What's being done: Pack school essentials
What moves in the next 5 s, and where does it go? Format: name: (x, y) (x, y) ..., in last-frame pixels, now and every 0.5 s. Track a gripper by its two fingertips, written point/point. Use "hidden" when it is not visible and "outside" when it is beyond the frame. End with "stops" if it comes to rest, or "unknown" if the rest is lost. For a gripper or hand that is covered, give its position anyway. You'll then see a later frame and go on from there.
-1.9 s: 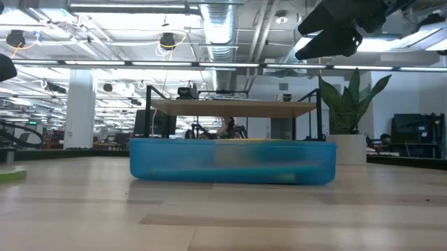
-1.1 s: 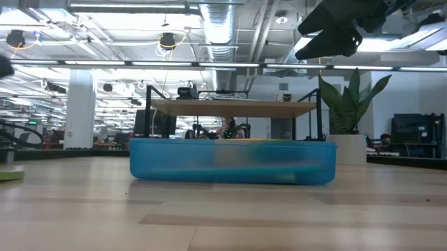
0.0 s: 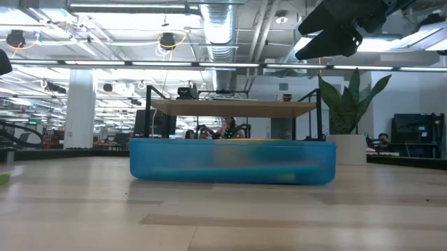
green sticky note pad: (1, 179) (7, 158) (74, 152) (140, 146) (193, 142) (191, 143) (191, 142) (187, 138) stops
robot's left gripper: outside outside (154, 95)/(152, 96) (196, 121)/(192, 125) (195, 101)/(185, 112) (201, 131)/(197, 138) (172, 142)/(166, 149) (194, 112)/(189, 117) (192, 56)/(189, 54) (166, 68)/(165, 63) (162, 101)/(162, 97)
robot's right gripper: (298, 32)/(297, 57) (298, 32)/(297, 57) (298, 32)/(297, 57) (303, 42)/(301, 63) (303, 42)/(301, 63) (303, 42)/(301, 63) (303, 42)/(301, 63) (303, 42)/(301, 63) (303, 42)/(303, 65) (298, 53)/(302, 73) (304, 94)/(308, 97)

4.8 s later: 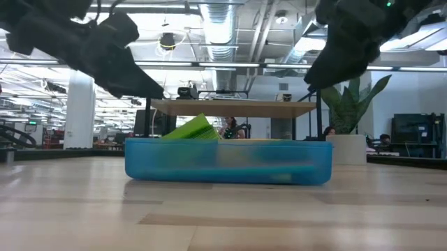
green sticky note pad: (189, 139) (189, 139) (189, 139) (189, 139) (189, 139) (193, 140) (198, 141) (203, 142) (202, 145) (199, 149) (196, 153)
blue translucent pencil case: (228, 161) (228, 161) (228, 161) (228, 161) (228, 161) (233, 155) (238, 147) (243, 140) (242, 141) (239, 145) (235, 149)
robot's left gripper: (162, 95)/(162, 92) (147, 126)/(147, 125) (154, 147)/(154, 147) (163, 166)/(163, 166) (168, 163)/(168, 163) (170, 161)/(170, 161) (178, 144)/(178, 144) (187, 109)/(187, 109) (189, 77)/(189, 77) (167, 58)/(167, 58) (188, 82)/(188, 82)
robot's right gripper: (302, 81)/(308, 89) (310, 128)/(311, 128) (308, 142)/(308, 142) (307, 143)/(307, 143) (307, 150)/(307, 150) (286, 164)/(286, 164) (286, 146)/(286, 146) (279, 121)/(279, 121) (279, 97)/(279, 98) (288, 69)/(288, 69) (275, 117)/(275, 117)

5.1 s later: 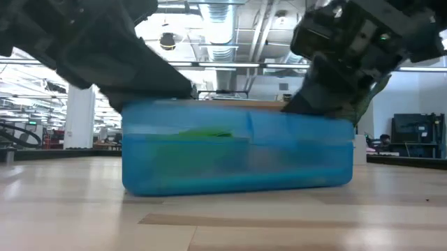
green sticky note pad: (196, 152) (194, 158) (196, 158) (203, 157) (212, 157) (221, 157) (230, 158) (232, 158) (231, 158) (213, 155) (192, 154)
blue translucent pencil case: (235, 149) (241, 158) (242, 158) (253, 157) (272, 158) (290, 160) (304, 161) (305, 159) (303, 159) (271, 157) (236, 154)
robot's left gripper: (190, 86)/(190, 86) (175, 137)/(175, 137) (179, 143)/(179, 143) (181, 130)/(181, 130) (176, 129)/(176, 129) (178, 126)/(178, 126) (180, 123)/(180, 123) (180, 123)/(180, 123) (181, 122)/(181, 122) (189, 116)/(189, 116) (205, 124)/(205, 124)
robot's right gripper: (277, 118)/(277, 118) (296, 123)/(295, 123) (302, 148)/(301, 149) (307, 140)/(307, 140) (358, 115)/(357, 116) (379, 153)/(378, 153) (374, 135)/(373, 135) (421, 102)/(420, 103) (404, 136)/(404, 137) (390, 144)/(390, 145) (331, 139)/(331, 140)

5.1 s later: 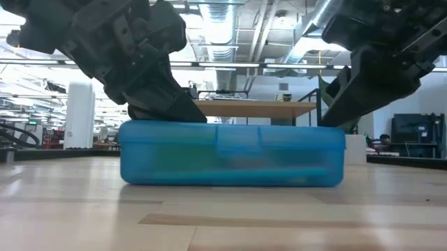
green sticky note pad: (189, 153) (189, 153) (179, 154) (189, 154) (193, 153) stops
blue translucent pencil case: (231, 154) (231, 154) (218, 155) (230, 154) (235, 154) stops
robot's left gripper: (205, 125)/(205, 125) (205, 124)/(205, 124) (193, 140)/(193, 140) (200, 117)/(200, 117) (194, 74)/(194, 73) outside outside (198, 5)/(198, 5) outside (138, 32)/(138, 32) (120, 43)/(120, 43)
robot's right gripper: (323, 128)/(322, 129) (294, 102)/(294, 102) (288, 155)/(288, 155) (293, 124)/(293, 124) (294, 107)/(294, 107) (290, 19)/(289, 20) outside (346, 1)/(346, 1) (363, 8)/(363, 8) (363, 12)/(362, 12) (355, 28)/(355, 28)

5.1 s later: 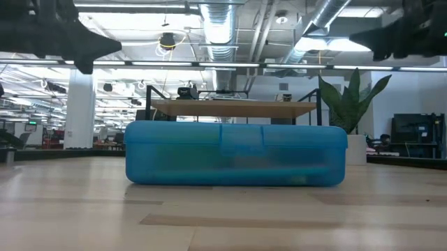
robot's left gripper: (120, 46)/(120, 46) (117, 58)/(117, 58) (115, 71)/(115, 71) (113, 87)/(113, 87) (116, 79)/(116, 79) (109, 96)/(109, 96) stops
robot's right gripper: (352, 36)/(351, 36) (341, 72)/(341, 72) (338, 87)/(339, 88) stops

